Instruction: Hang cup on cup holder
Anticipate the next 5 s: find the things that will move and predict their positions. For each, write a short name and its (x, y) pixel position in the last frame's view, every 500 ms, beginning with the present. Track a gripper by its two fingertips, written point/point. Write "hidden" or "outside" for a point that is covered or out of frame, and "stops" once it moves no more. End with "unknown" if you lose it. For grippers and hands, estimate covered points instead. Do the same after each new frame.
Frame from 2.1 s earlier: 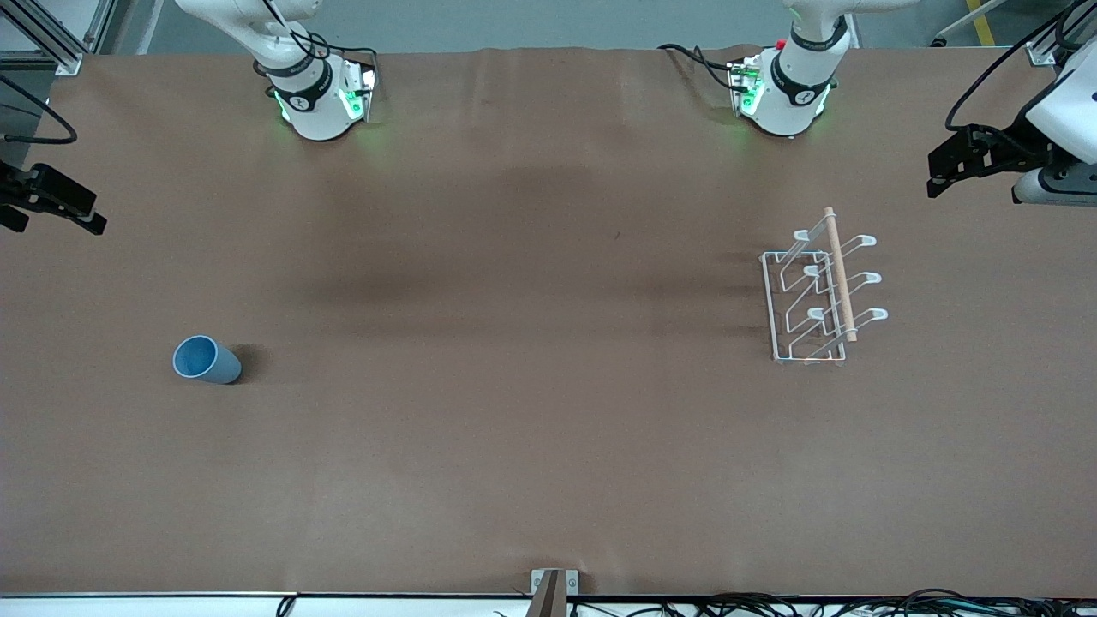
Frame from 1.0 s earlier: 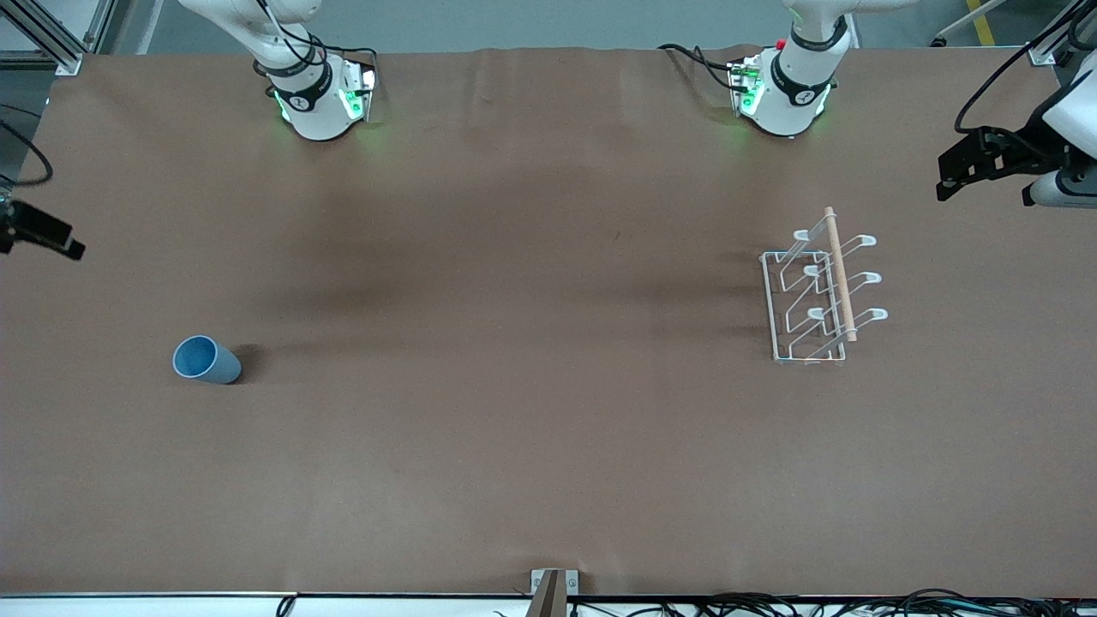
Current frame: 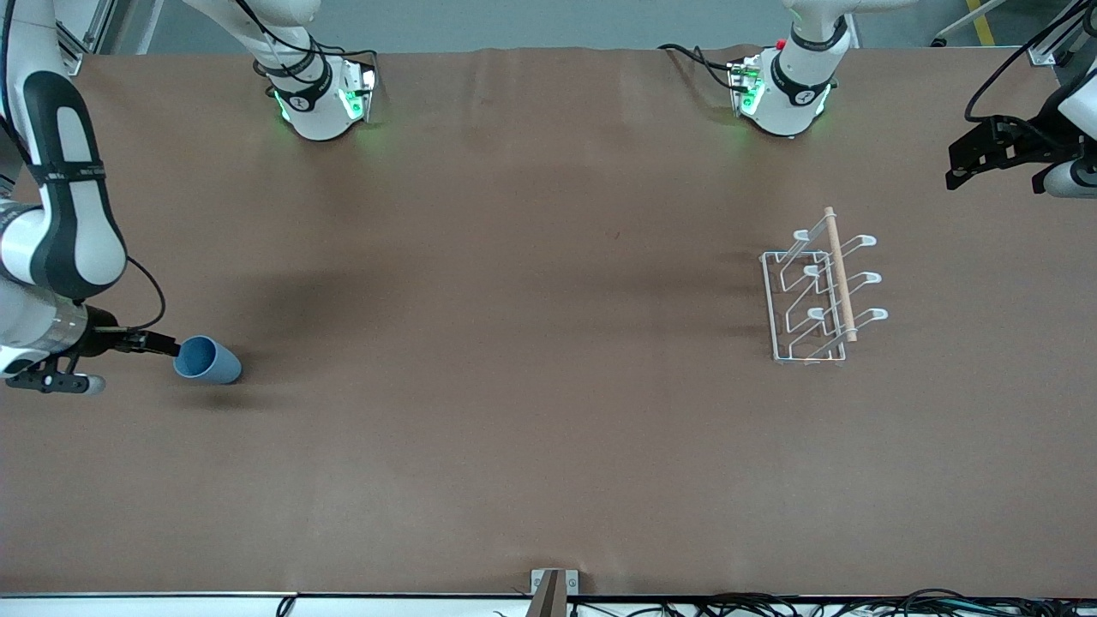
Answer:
blue cup: (207, 360) (207, 360) (207, 360) (211, 359) (277, 327) (390, 277) (448, 251) (456, 234) (460, 230) (471, 230) (471, 231)
robot's left gripper: (951, 183)/(1031, 186) (951, 183)/(1031, 186) (951, 183)/(1030, 186) (951, 183)/(1030, 186) (893, 184)/(970, 195) (701, 212)/(766, 245) (612, 186)/(668, 227) (553, 180)/(602, 225) (516, 175)/(562, 224) (479, 189)/(522, 239) (461, 189)/(501, 239)
robot's right gripper: (129, 346)/(173, 350) (157, 351)/(196, 354) (178, 359)/(185, 360) (165, 364)/(168, 364) (253, 331)/(255, 330) (377, 282)/(378, 281) (435, 260)/(435, 259) (440, 239)/(440, 238) (447, 240)/(447, 239) (458, 238)/(458, 237) (460, 239)/(460, 239)

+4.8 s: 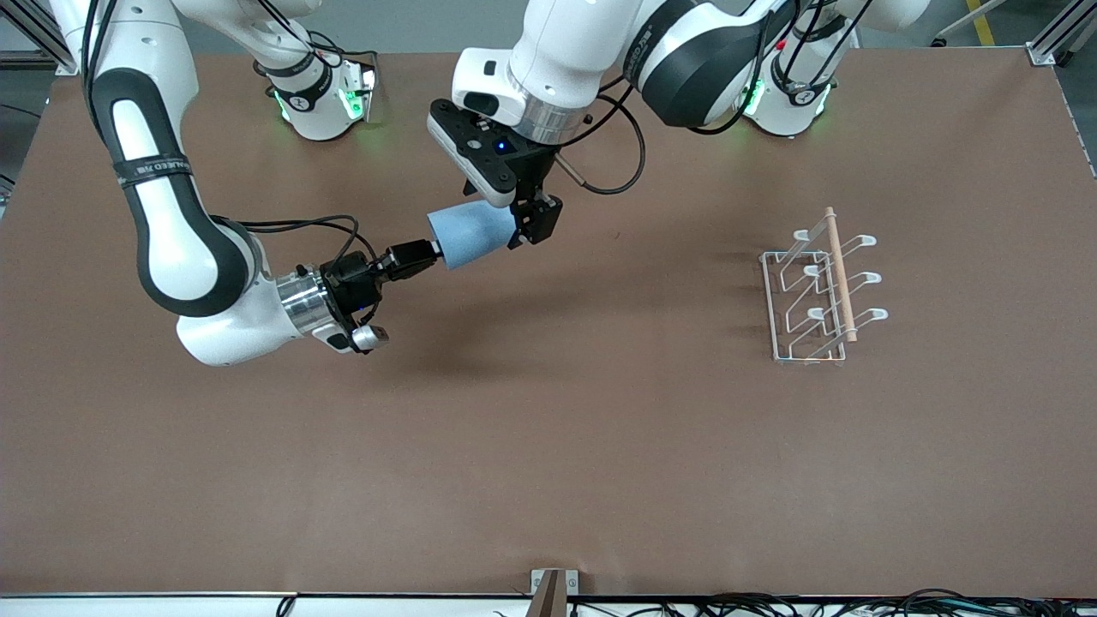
blue cup: (471, 231) (471, 231) (471, 233) (471, 235) (551, 263) (689, 298) (800, 291) (824, 277) (829, 282) (822, 293) (812, 307)
robot's left gripper: (469, 195)/(510, 244) (458, 196)/(495, 244) (463, 219)/(495, 264) (464, 225)/(490, 261) (533, 254)/(561, 287) (685, 278)/(713, 314) (805, 264)/(833, 303) (836, 254)/(857, 293) (845, 264)/(861, 303) (838, 273)/(854, 310) (829, 283)/(846, 319)
robot's right gripper: (460, 239)/(460, 238) (460, 240)/(460, 239) (460, 240)/(460, 239) (460, 242)/(460, 241) (425, 264)/(423, 257) (324, 295)/(340, 279) (247, 305)/(283, 287) (223, 297)/(281, 298) (141, 289)/(202, 297) (101, 261)/(167, 271) (77, 248)/(142, 260)

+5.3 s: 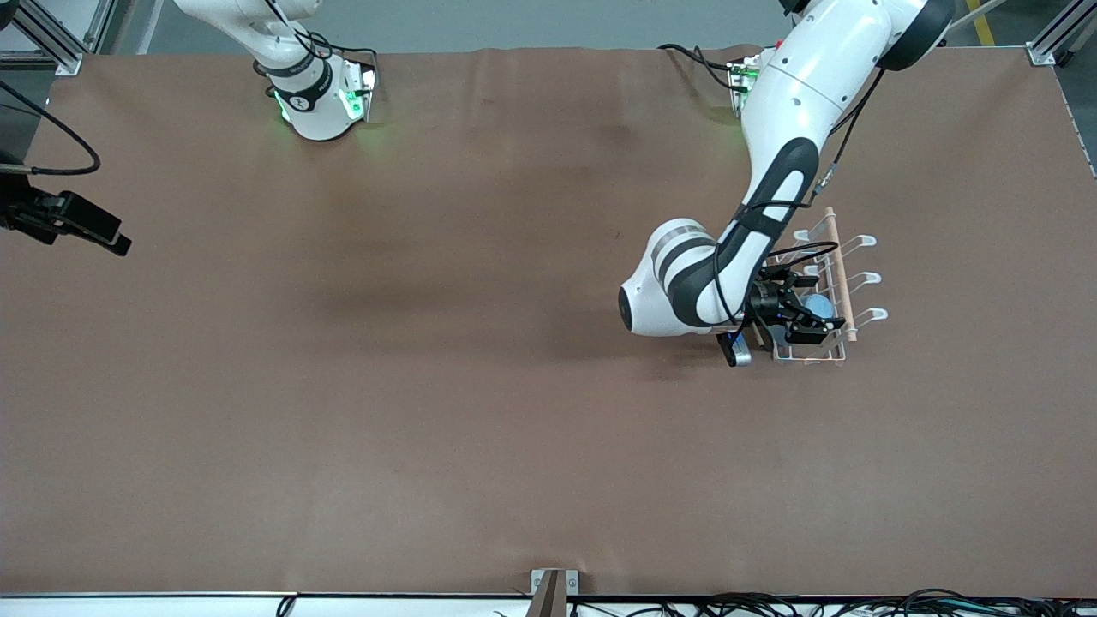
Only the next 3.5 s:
robot's left gripper: (820, 282)/(844, 321) (800, 275)/(849, 297) (795, 281)/(863, 277) (910, 250)/(990, 232) (921, 227)/(999, 210) (930, 229)/(1007, 220) (916, 201)/(992, 196) (918, 192)/(993, 190)

